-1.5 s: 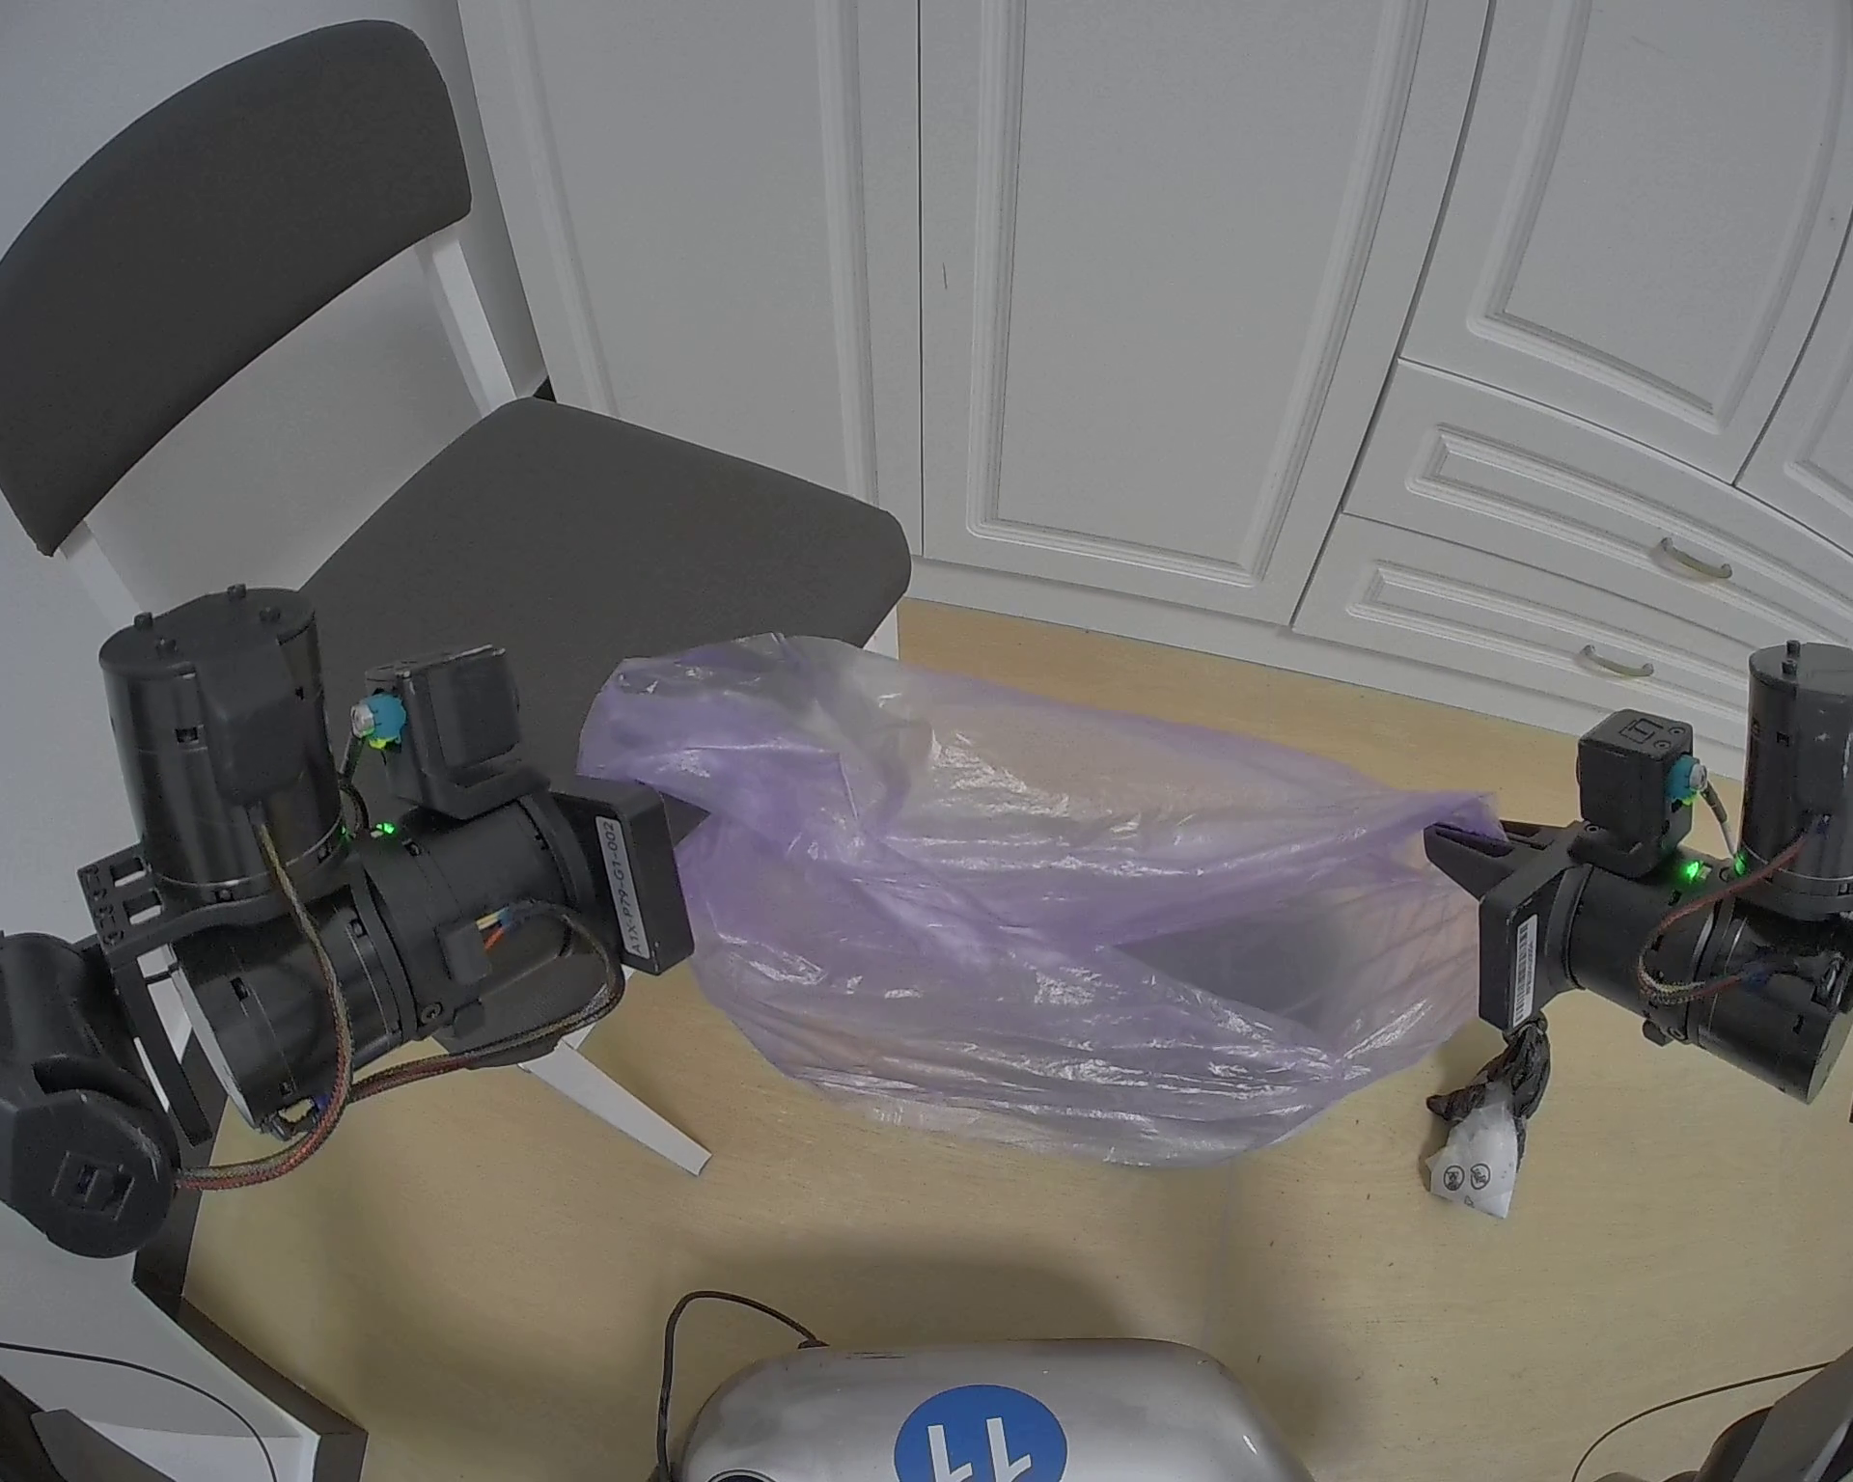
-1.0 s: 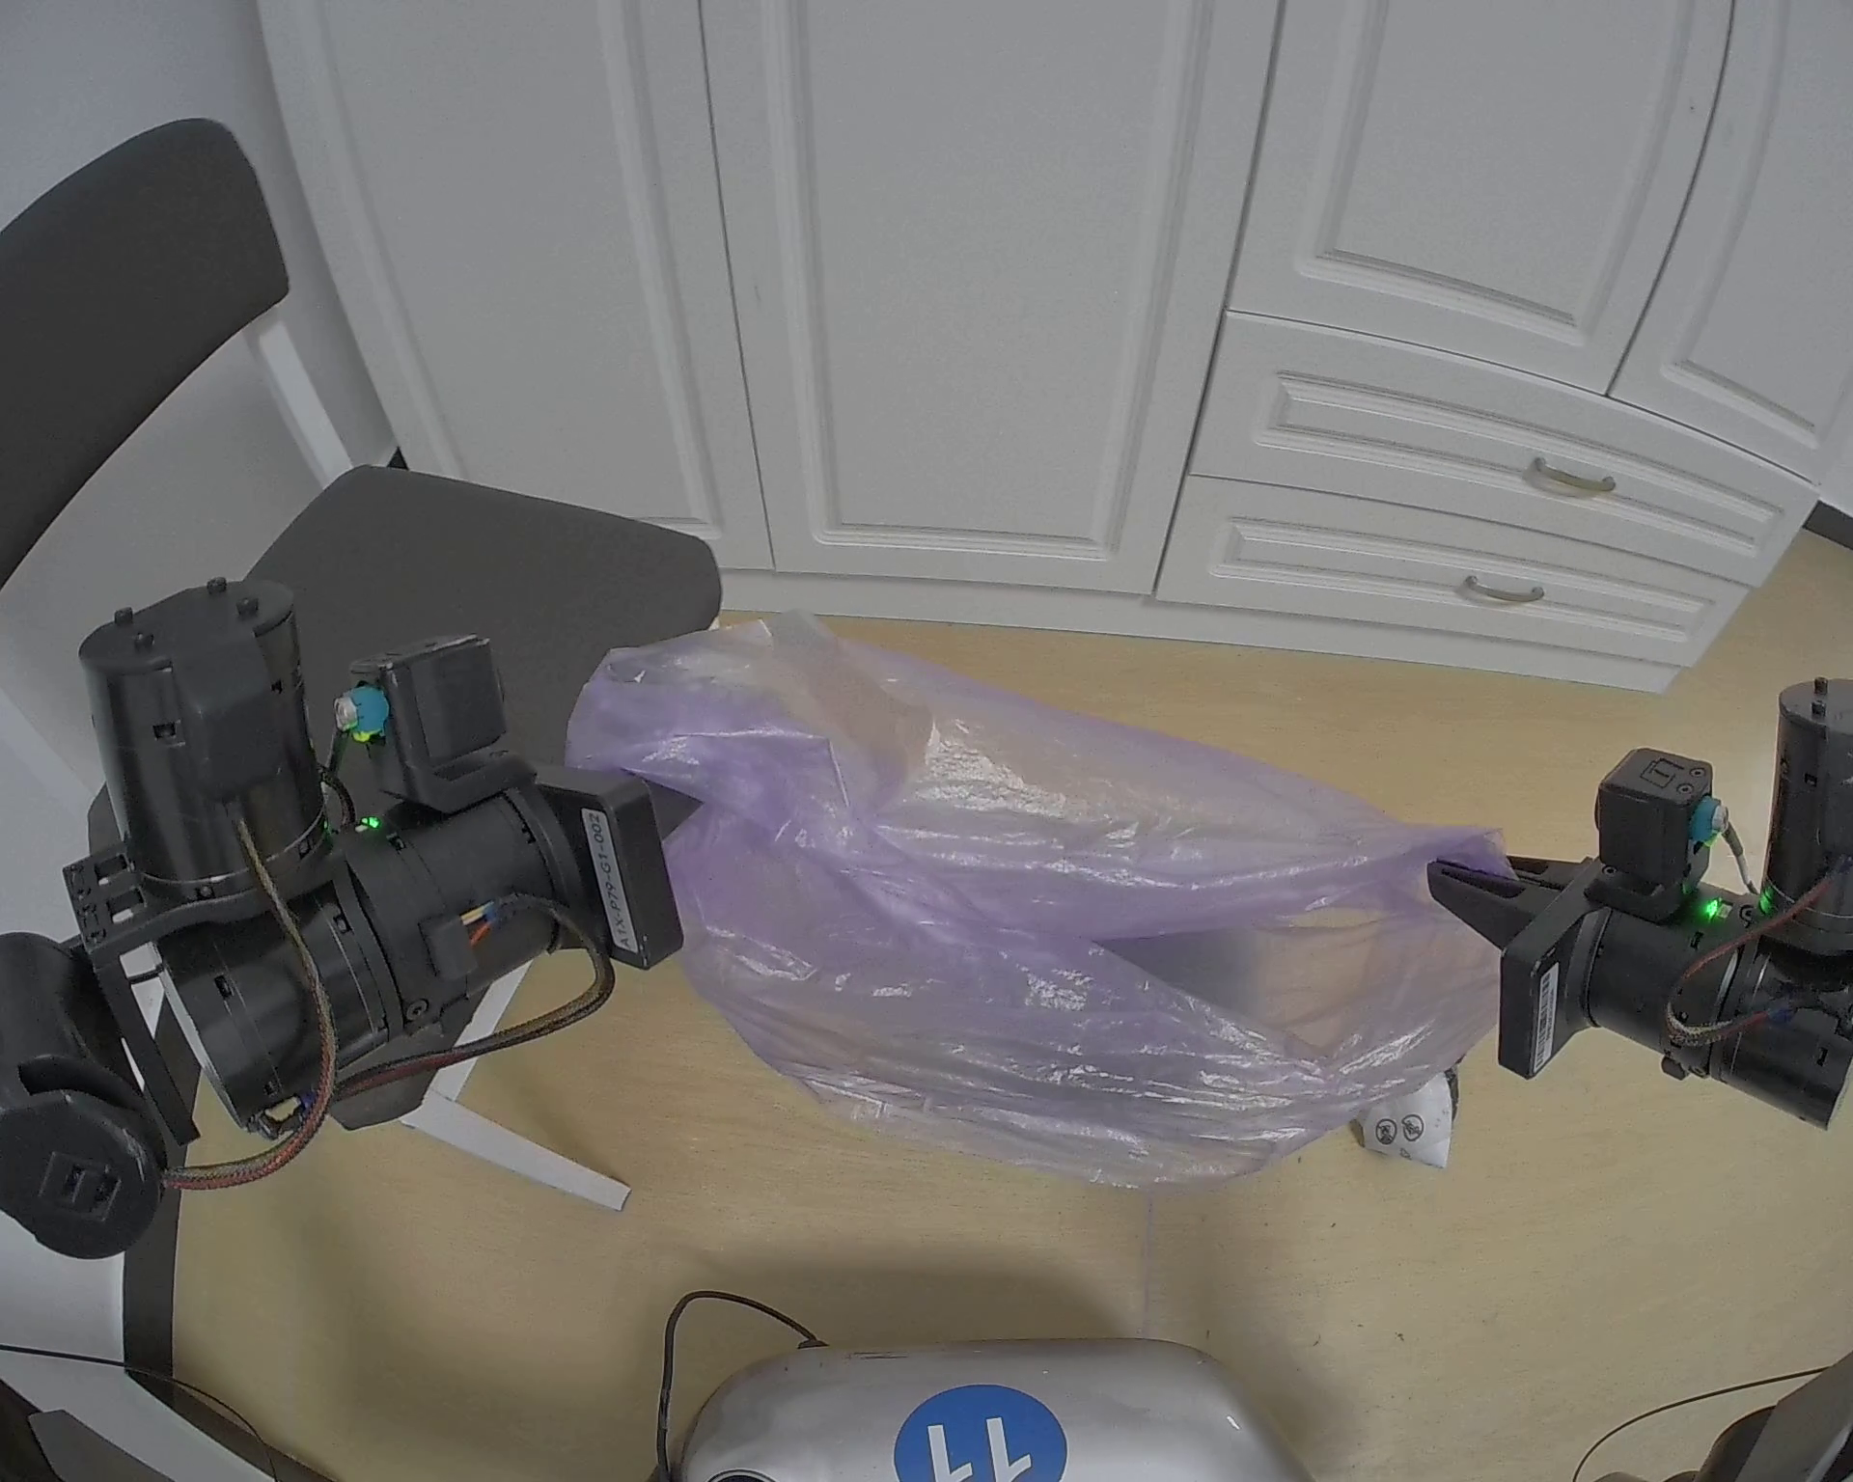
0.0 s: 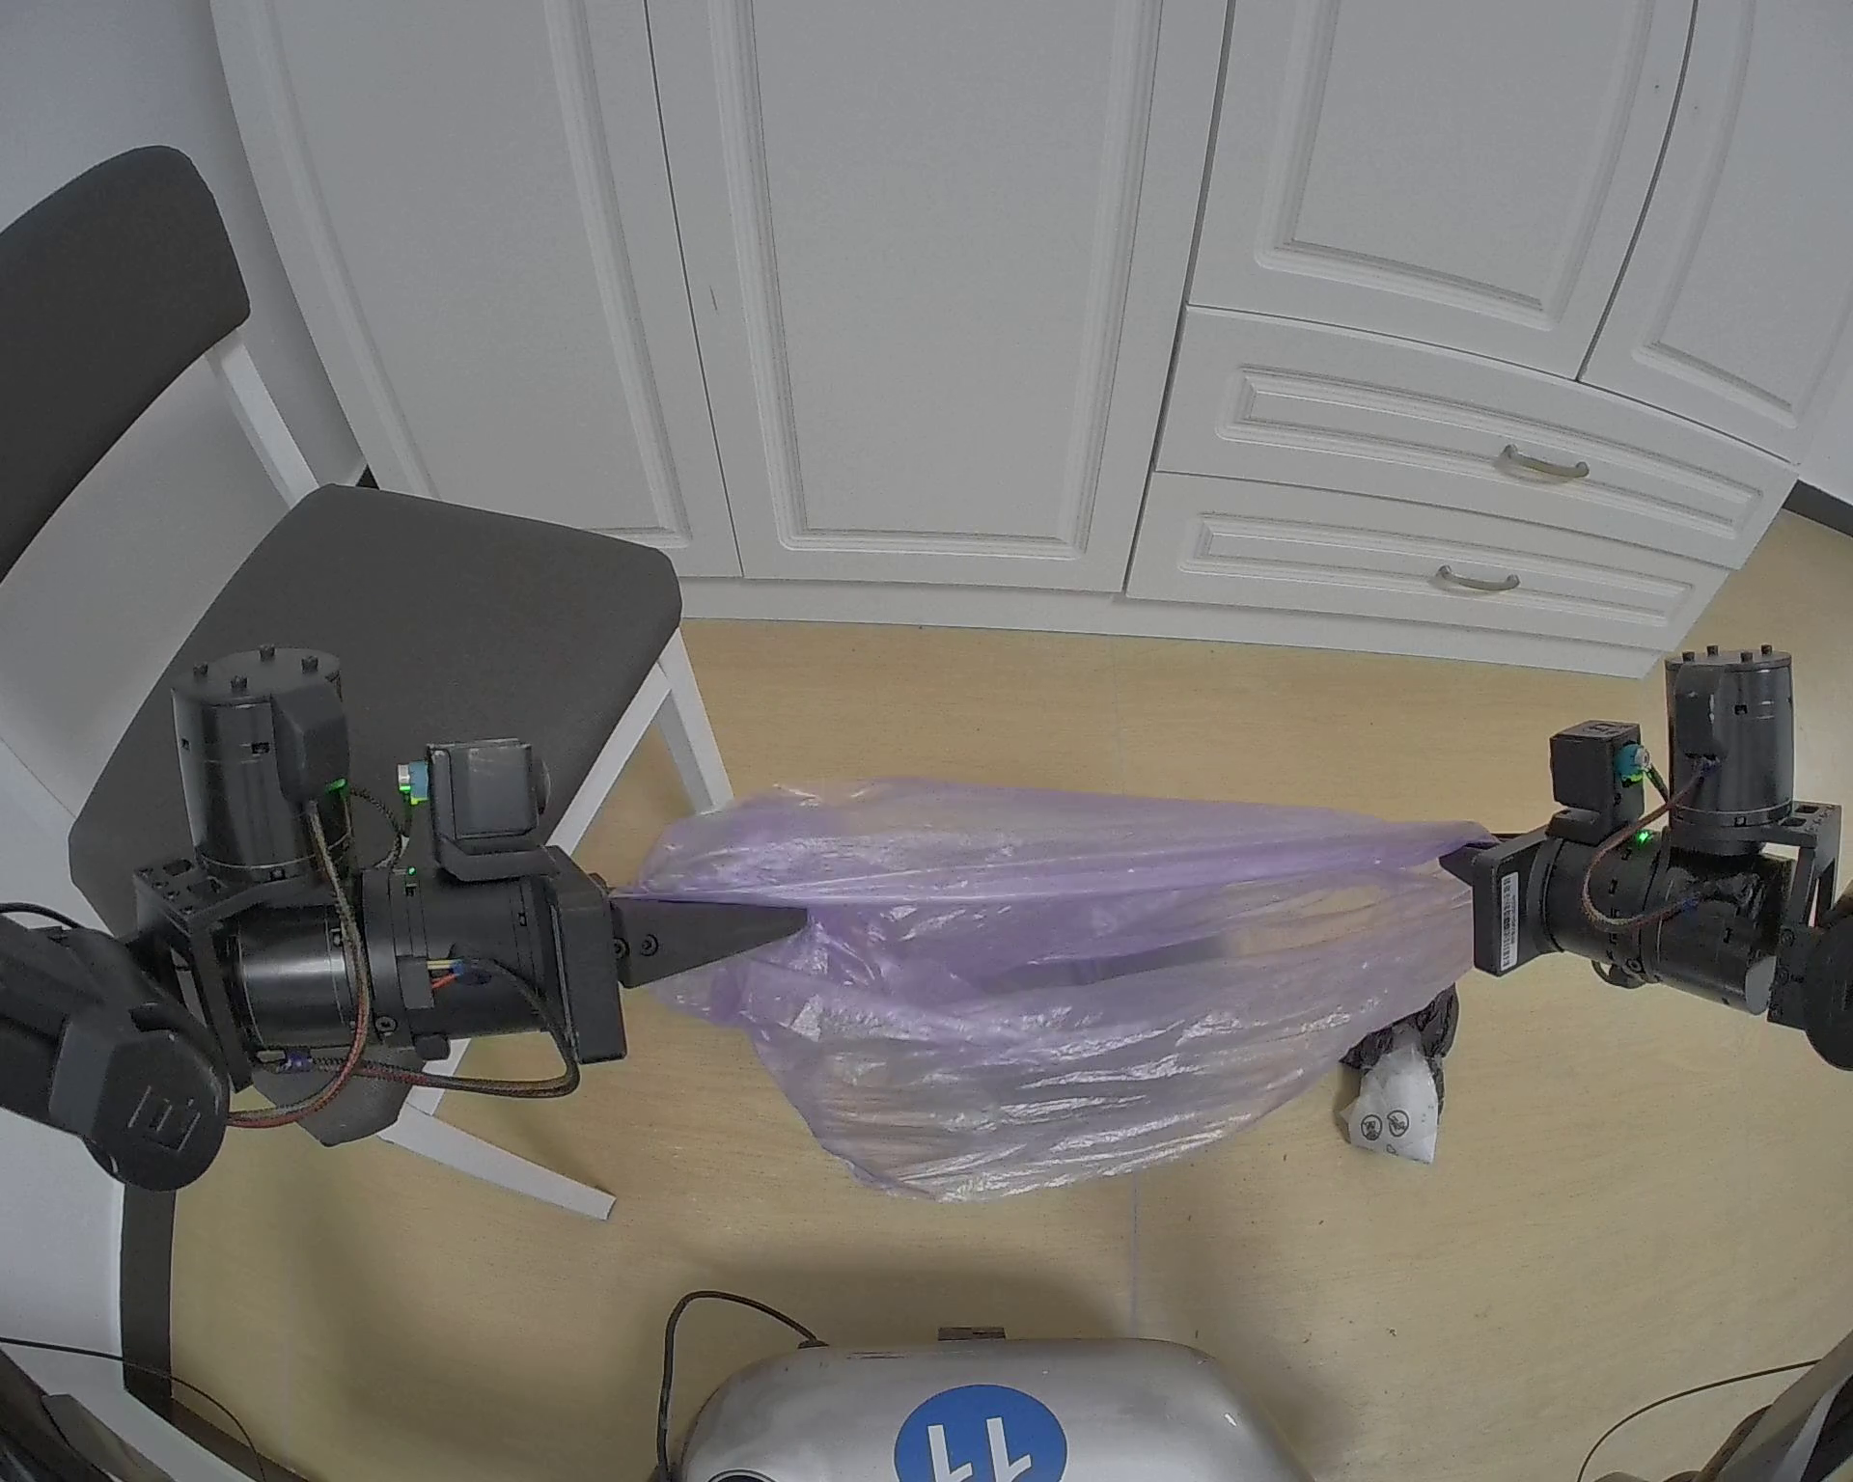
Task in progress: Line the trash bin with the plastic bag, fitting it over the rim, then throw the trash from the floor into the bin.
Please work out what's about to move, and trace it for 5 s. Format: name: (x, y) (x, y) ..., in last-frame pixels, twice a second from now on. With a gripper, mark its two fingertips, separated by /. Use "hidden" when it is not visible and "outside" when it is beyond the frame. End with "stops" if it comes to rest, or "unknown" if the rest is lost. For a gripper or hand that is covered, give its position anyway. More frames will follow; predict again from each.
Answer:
purple plastic bag: (1065, 970) (1104, 962) (1142, 954) (1125, 946) (1094, 937) (1063, 929) (1064, 933) (1067, 952) stops
robot's left gripper: (790, 919)/(795, 921) (887, 882)/(892, 883) (971, 920)/(975, 920) (1021, 960)/(1025, 960) (978, 911)/(983, 911) (972, 886)/(976, 885) (978, 918)/(983, 918) (971, 957)/(976, 956) (921, 924)/(927, 923) (912, 923)/(919, 924) (910, 946)/(916, 948)
robot's right gripper: (1446, 851)/(1453, 849) (1443, 840)/(1450, 838) (1368, 867)/(1374, 865) (1162, 880)/(1169, 880) (1088, 919)/(1094, 919) (1104, 873)/(1110, 874) (1104, 914)/(1109, 915) (1114, 909)/(1120, 910) (1138, 887)/(1143, 888) (1156, 875)/(1162, 876) (1230, 848)/(1236, 848)

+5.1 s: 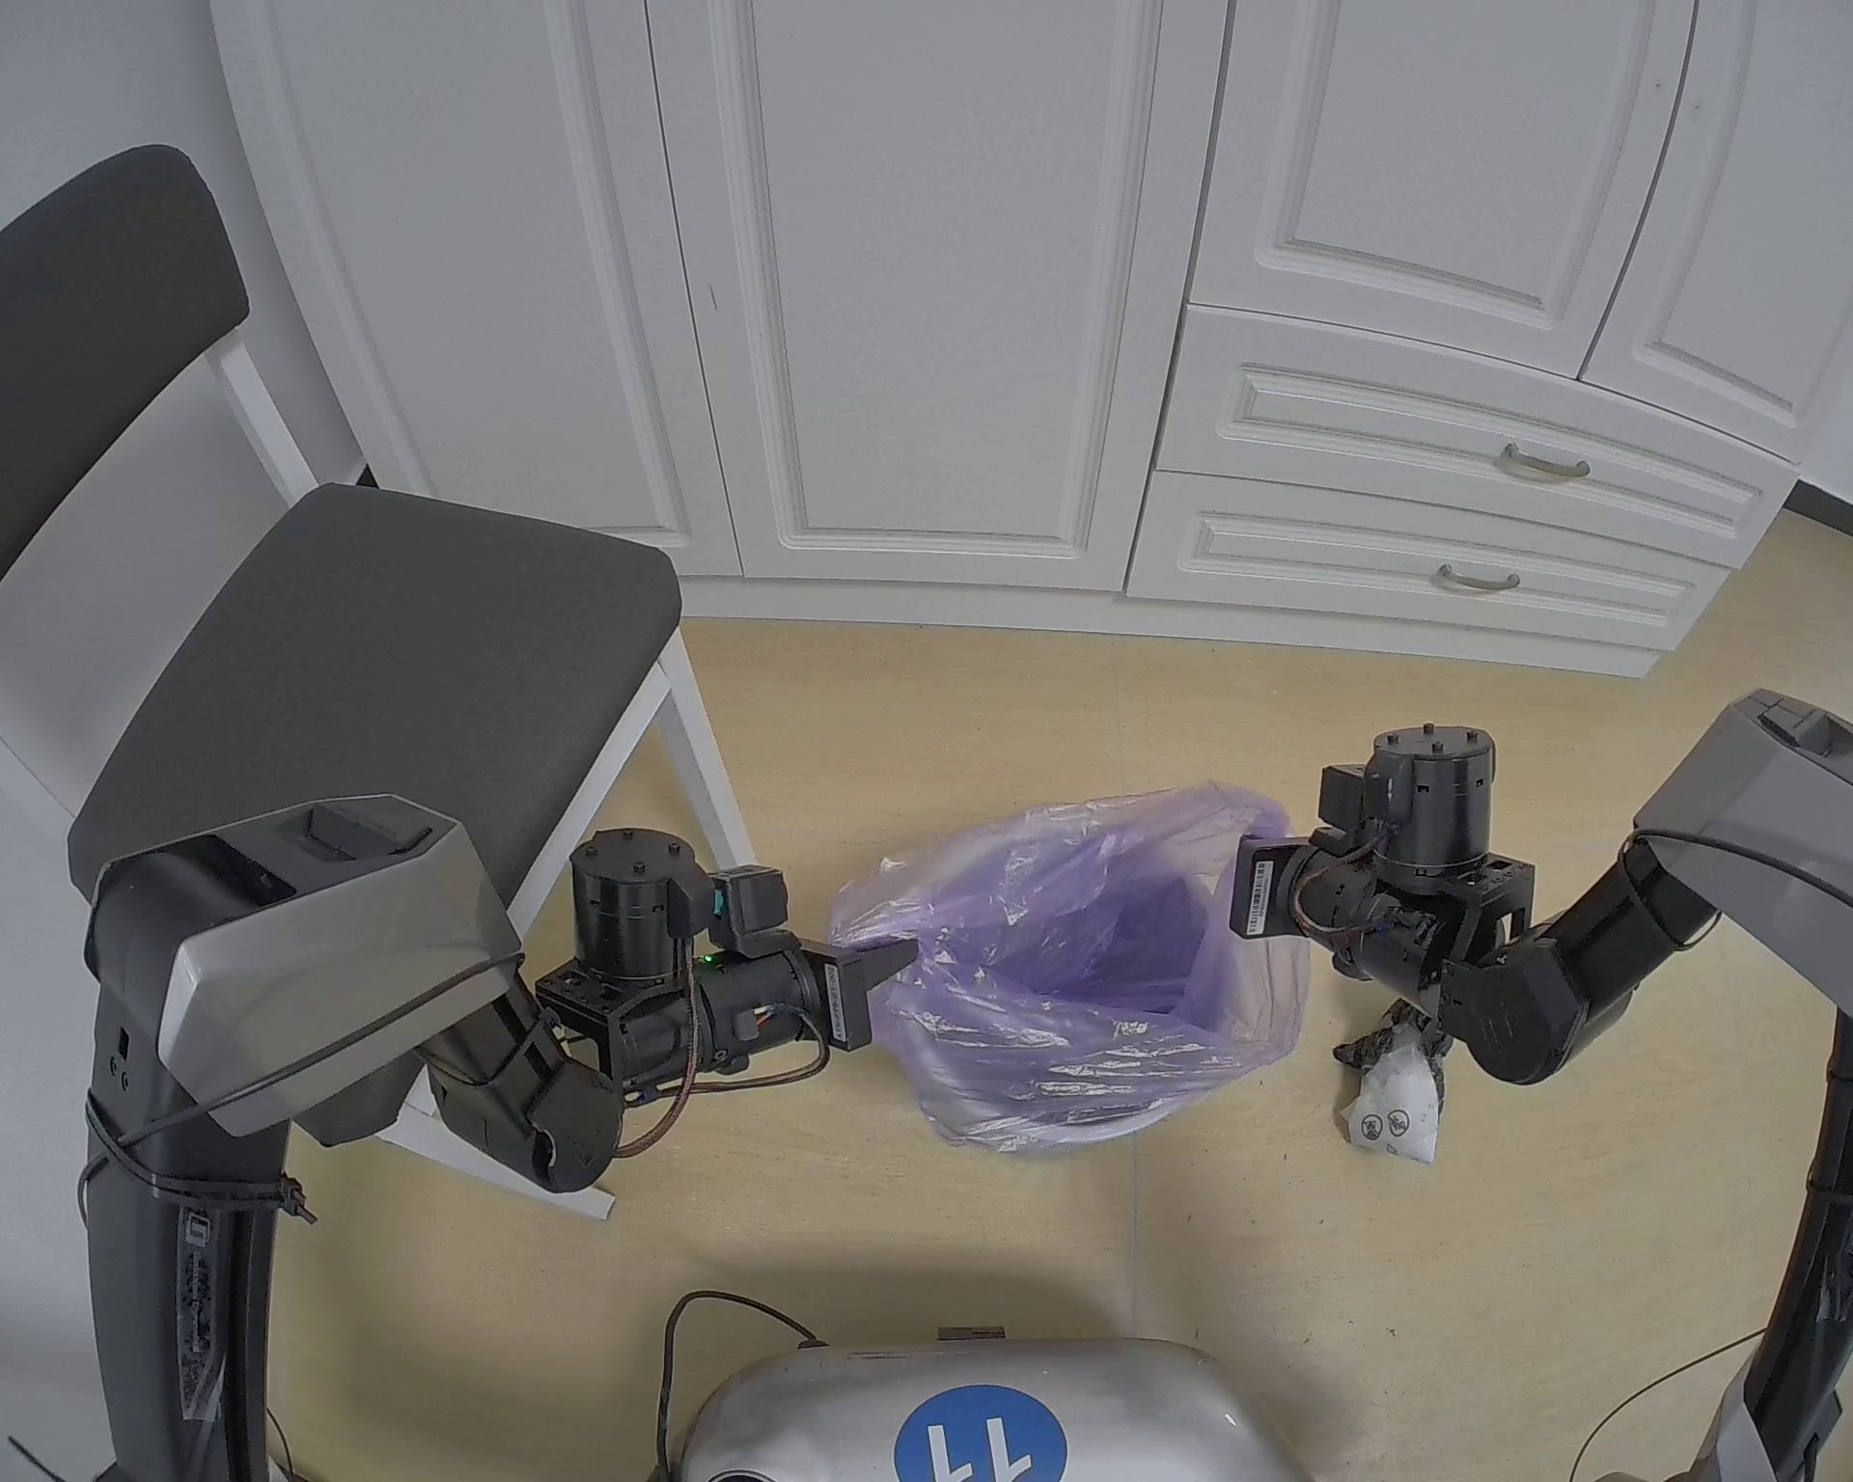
purple plastic bag: (1071, 961) (1080, 984) (1089, 1008) (1090, 1012) (1081, 1004) (1081, 1025) (1061, 1034) stops
robot's left gripper: (906, 955)/(912, 956) (911, 988)/(917, 989) (920, 1001)/(926, 1003) (906, 985)/(911, 986) (896, 964)/(901, 965) (908, 1001)/(914, 1003) (861, 988)/(961, 1012) (782, 978)/(892, 984) (733, 936)/(858, 973) (752, 946)/(879, 990) (756, 937)/(886, 984)
robot's right gripper: (1247, 845)/(1254, 844) (1354, 898)/(1361, 896) (1290, 935)/(1296, 932) (1333, 961)/(1340, 957) (1301, 949)/(1307, 946) (1283, 986)/(1342, 958) (1254, 998)/(1377, 942) (1268, 995)/(1390, 939) (1278, 991)/(1402, 926) (1268, 990)/(1394, 925) (1290, 956)/(1417, 895)

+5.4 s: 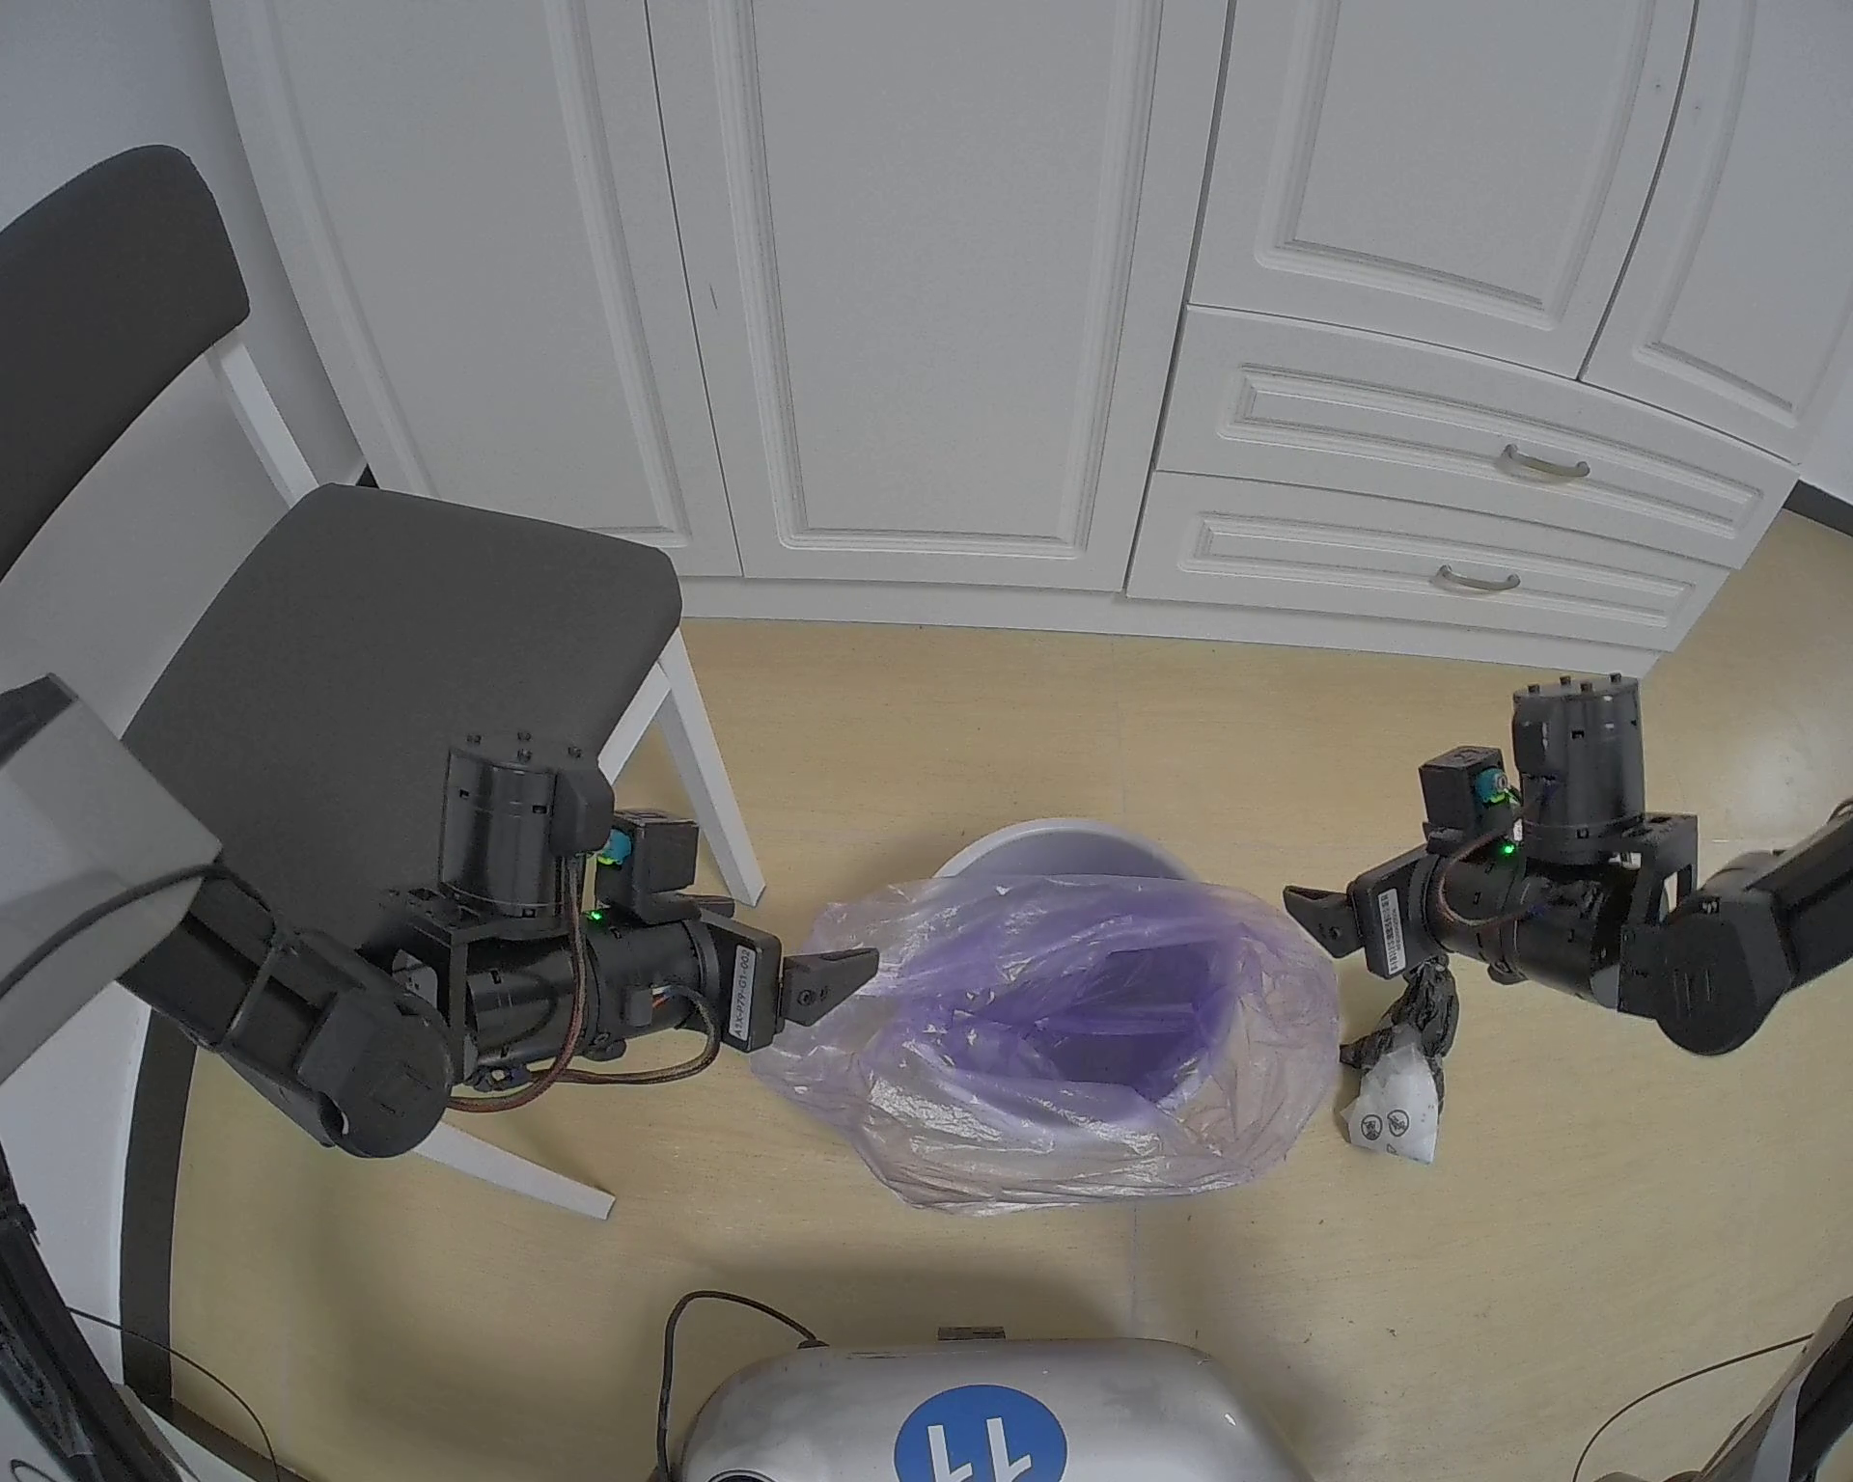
purple plastic bag: (1060, 1036) (1059, 1036) (1058, 1036) (1057, 1035) (1059, 1031) (1061, 1027) (1058, 1014) (1045, 987) (1045, 972) stops
robot's left gripper: (732, 920)/(870, 969) (715, 903)/(865, 939) (756, 922)/(906, 957) (778, 986)/(922, 1031) (792, 1004)/(933, 1060) (831, 1000)/(973, 1058) (770, 923)/(904, 960) (767, 823)/(901, 846) (774, 785)/(908, 799) (758, 756)/(887, 765) (761, 793)/(884, 802)
robot's right gripper: (1295, 896)/(1427, 833) (1247, 813)/(1382, 768) (1188, 893)/(1318, 848) (1234, 1018)/(1344, 927) (1183, 943)/(1307, 898) (1166, 837)/(1294, 819) (1173, 837)/(1302, 817) (1217, 954)/(1336, 881) (1207, 916)/(1328, 868) (1223, 863)/(1341, 840) (1218, 854)/(1332, 841)

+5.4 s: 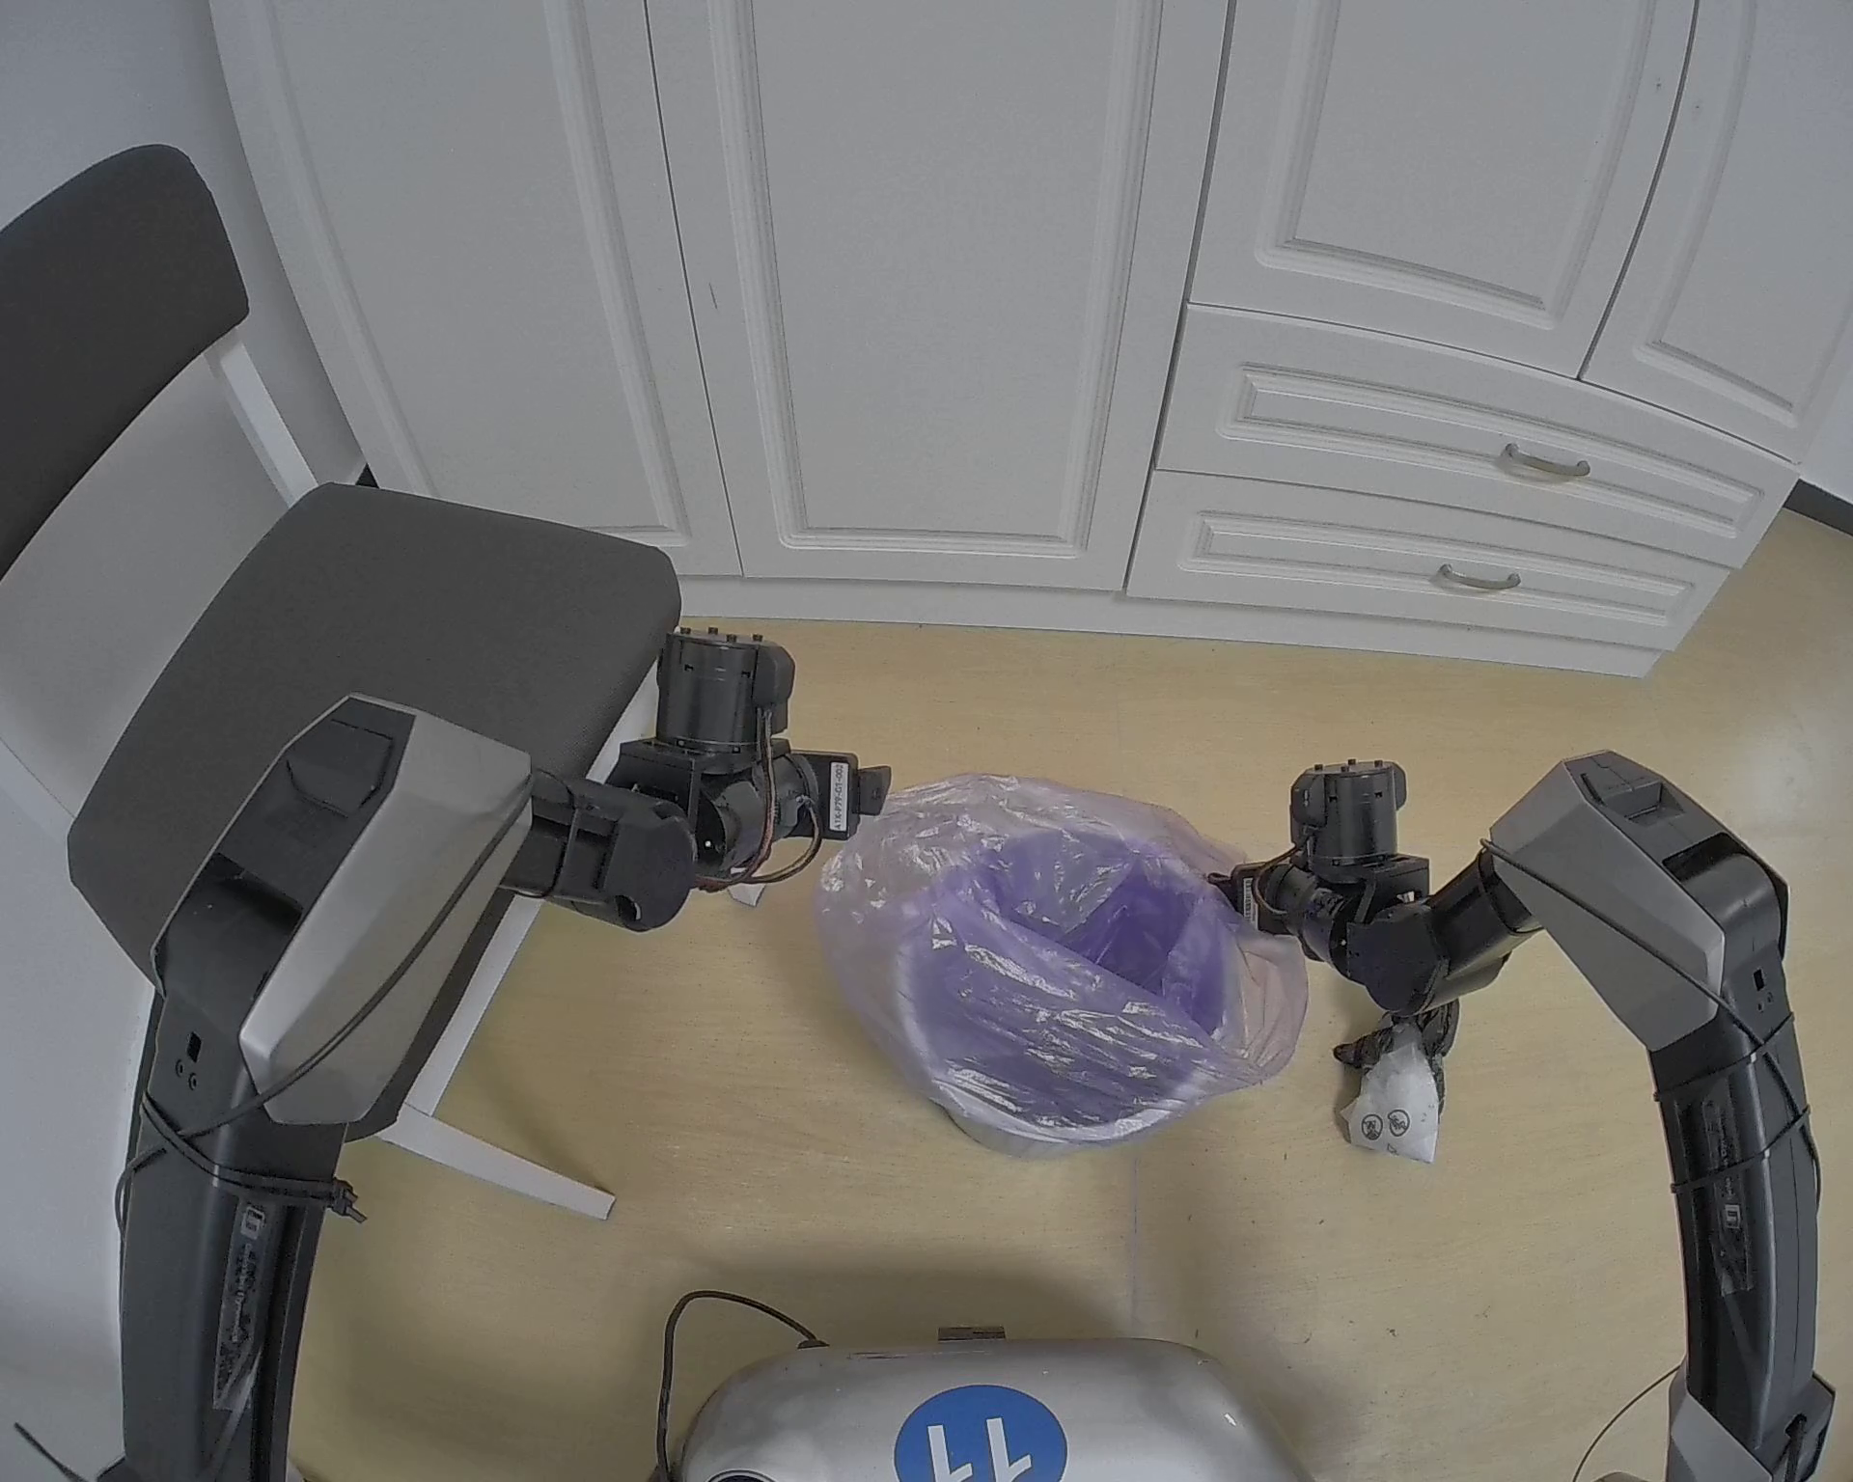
purple plastic bag: (1057, 958) (1058, 963) (1059, 968) (1060, 972) (1060, 970) (1060, 970) (1053, 979) (1044, 991) (1041, 998) (1044, 993) (1040, 982)
robot's left gripper: (754, 773)/(880, 782) (773, 794)/(916, 816) (775, 909)/(922, 948) (697, 992)/(850, 1042) (685, 975)/(844, 1022) (784, 903)/(940, 940) (825, 931)/(969, 967) (766, 1004)/(910, 1050) (734, 1093)/(881, 1144) (744, 1079)/(883, 1118) (747, 1063)/(877, 1093)
robot's right gripper: (1220, 879)/(1331, 866) (1254, 867)/(1373, 847) (1288, 889)/(1405, 849) (1292, 945)/(1405, 889) (1295, 993)/(1403, 926) (1268, 1091)/(1366, 1000) (1195, 1191)/(1288, 1088) (1186, 1087)/(1302, 998) (1097, 1050)/(1226, 987) (1126, 1145)/(1239, 1055) (1166, 1050)/(1287, 967)

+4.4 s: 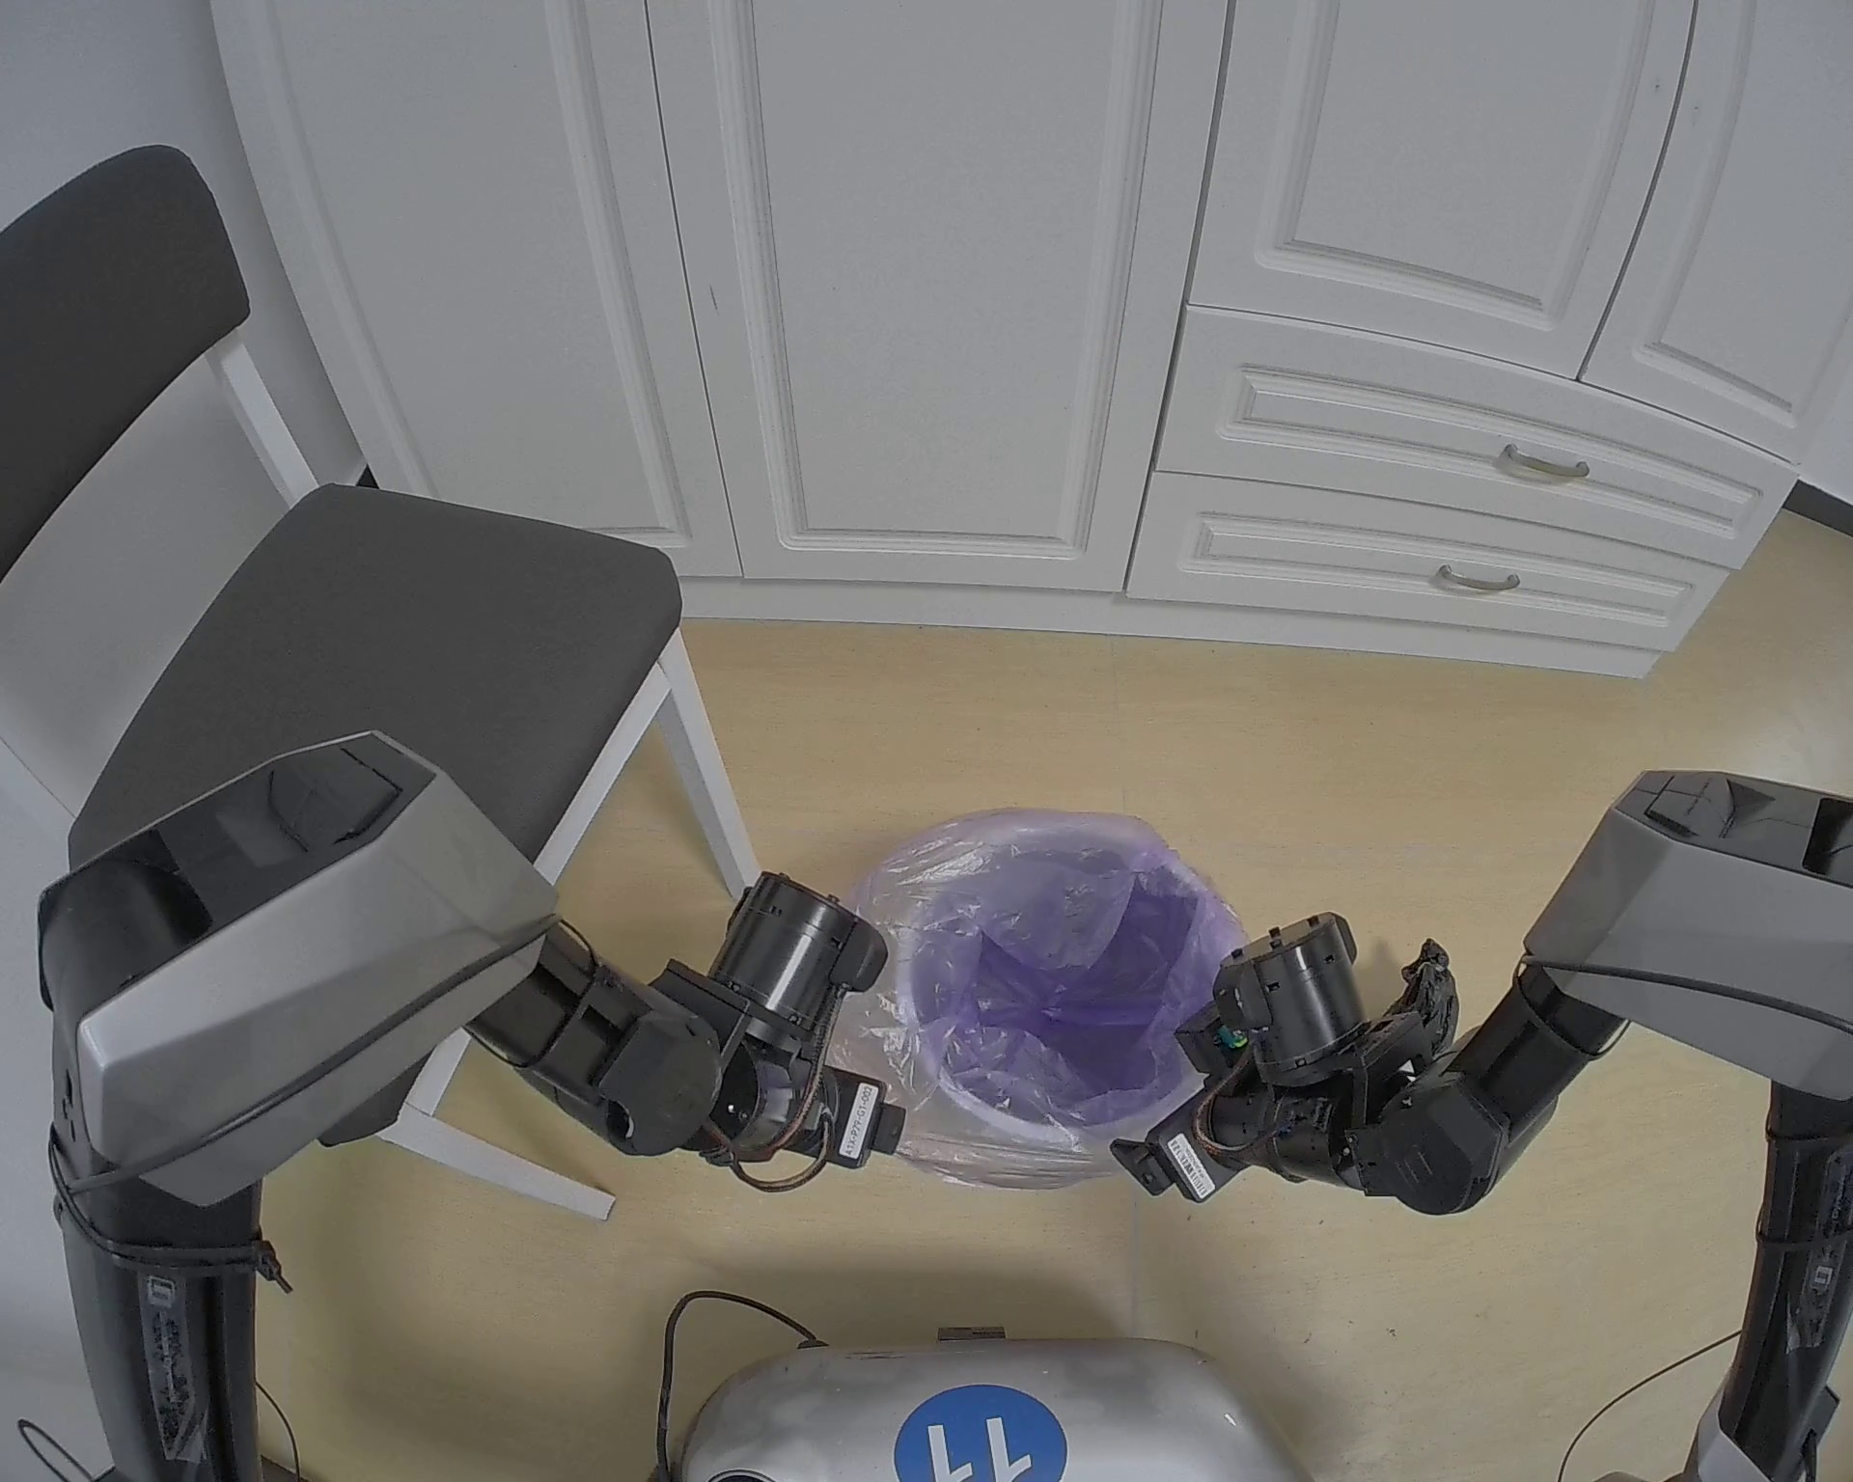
robot's left gripper: (748, 1090)/(887, 1133) (745, 1058)/(875, 1088) (738, 1067)/(873, 1100) (695, 1050)/(849, 1094) (645, 1017)/(817, 1071) (666, 973)/(844, 1023) (715, 874)/(889, 907) (752, 905)/(901, 930) (774, 926)/(905, 943) (745, 910)/(862, 910) (745, 948)/(855, 935)
robot's right gripper: (1124, 1145)/(1237, 1054) (1146, 1084)/(1265, 997) (1246, 944)/(1368, 876) (1344, 865)/(1465, 805) (1454, 808)/(1570, 762) (1435, 900)/(1554, 849) (1396, 890)/(1523, 859) (1328, 921)/(1456, 891) (1289, 974)/(1412, 948) (1290, 979)/(1409, 963) (1270, 992)/(1384, 985)

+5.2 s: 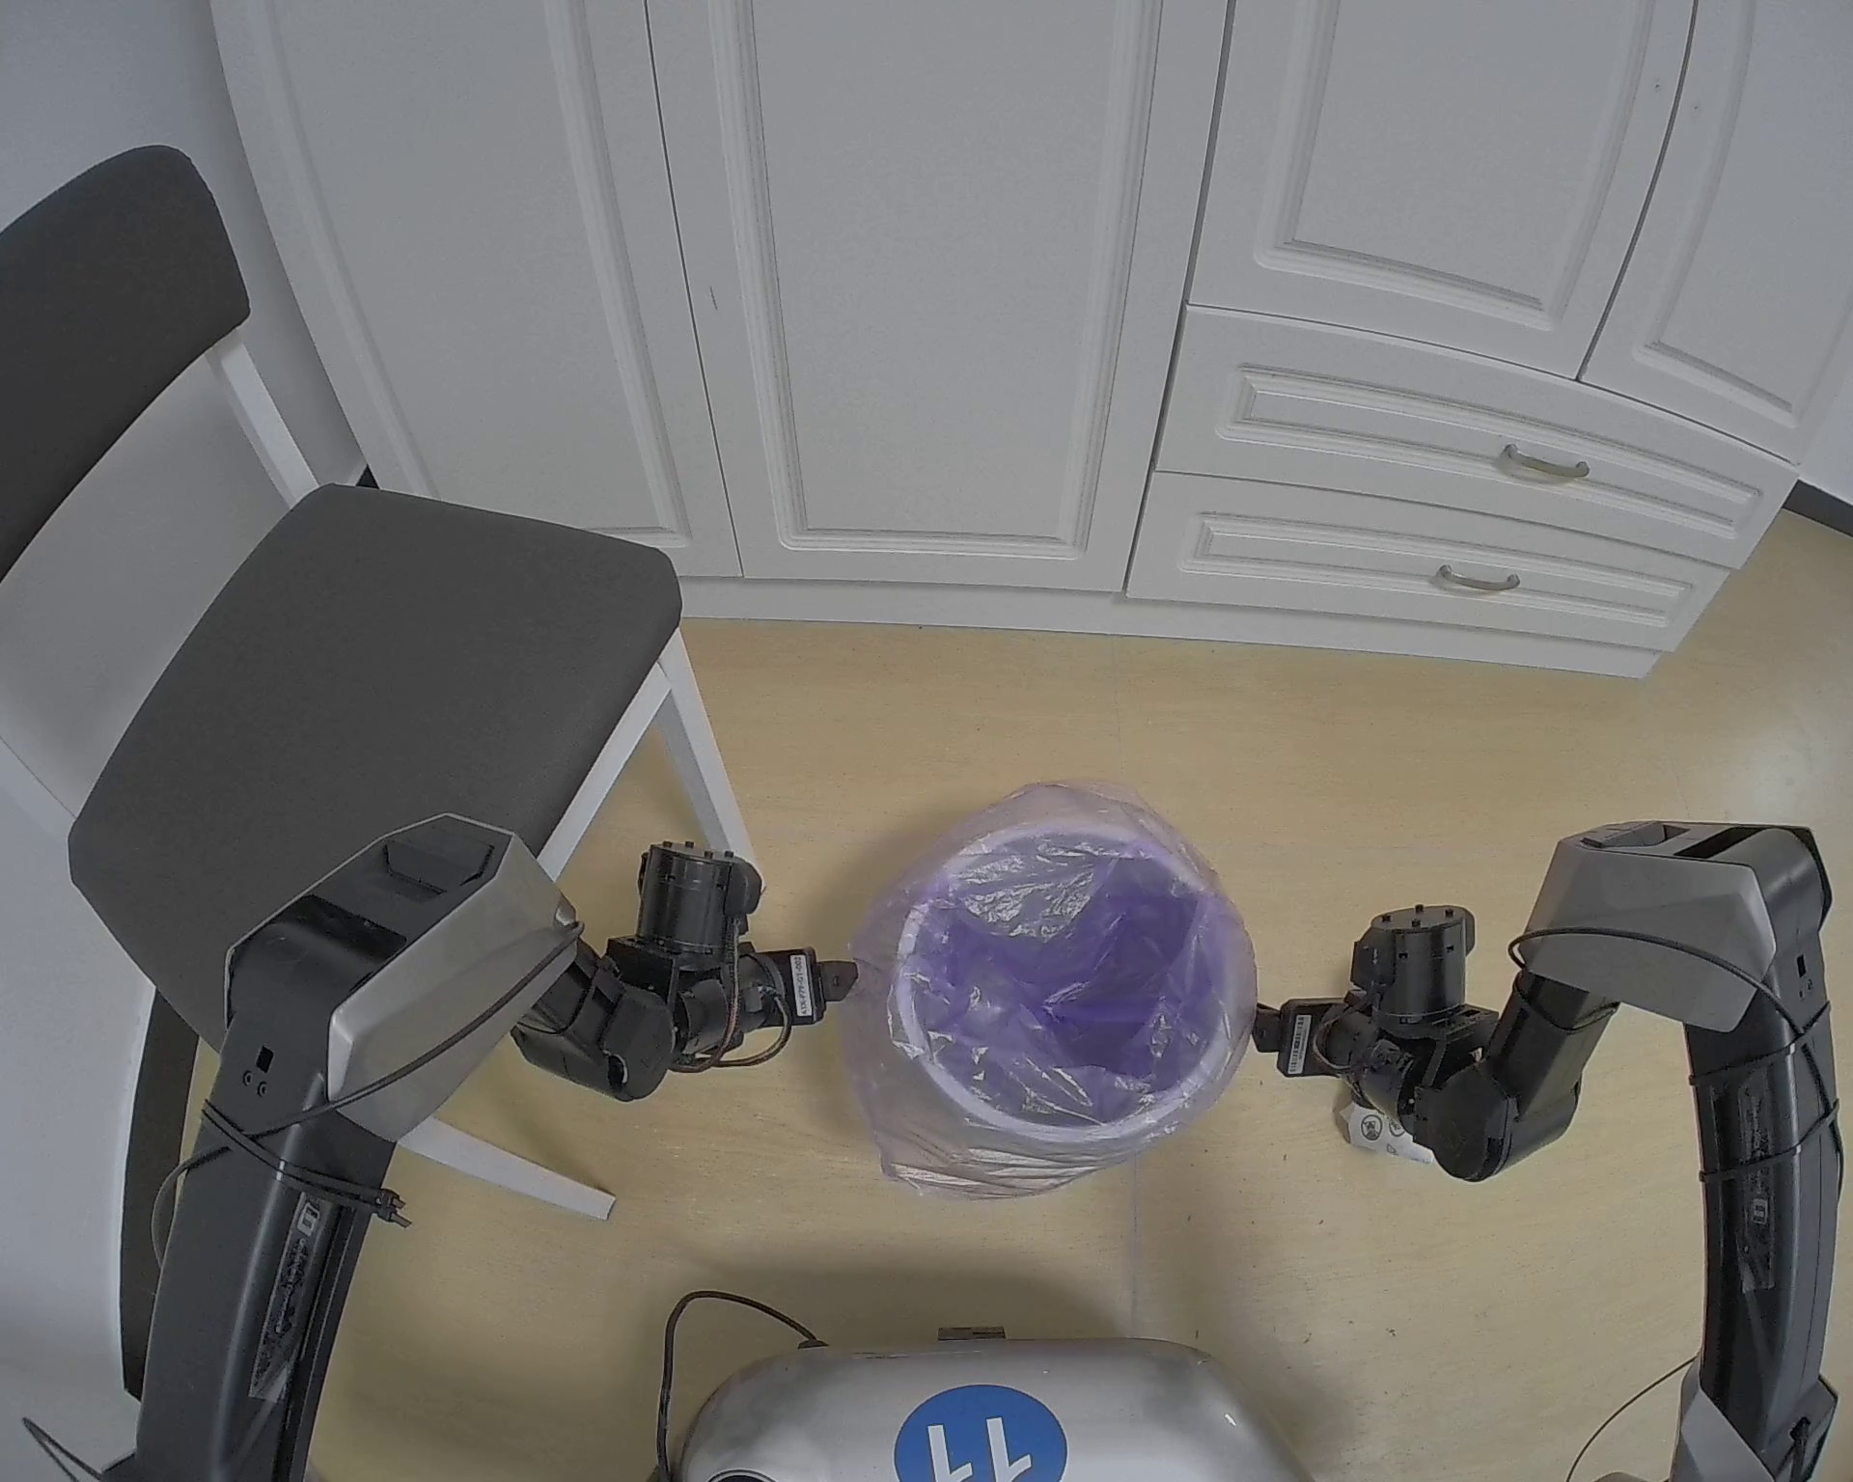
purple plastic bag: (1051, 990) (1050, 988) (1048, 984) (1033, 972) (1028, 953) (1030, 957) (1032, 967) (1034, 975) stops
robot's left gripper: (736, 986)/(848, 978) (728, 1001)/(840, 999) (720, 995)/(834, 993) (715, 968)/(832, 968) (708, 920)/(827, 920) (662, 932)/(789, 961) (705, 887)/(843, 927) (753, 897)/(879, 914) (749, 940)/(868, 953) (773, 973)/(885, 981) (761, 991)/(872, 998)
robot's right gripper: (1256, 1007)/(1369, 1003) (1225, 1017)/(1333, 1018) (1201, 993)/(1306, 1006) (1184, 987)/(1284, 1017) (1183, 989)/(1281, 1024) (1218, 959)/(1317, 996) (1285, 839)/(1390, 883) (1274, 819)/(1382, 864) (1274, 814)/(1381, 859) (1266, 831)/(1371, 874) (1253, 880)/(1361, 913)

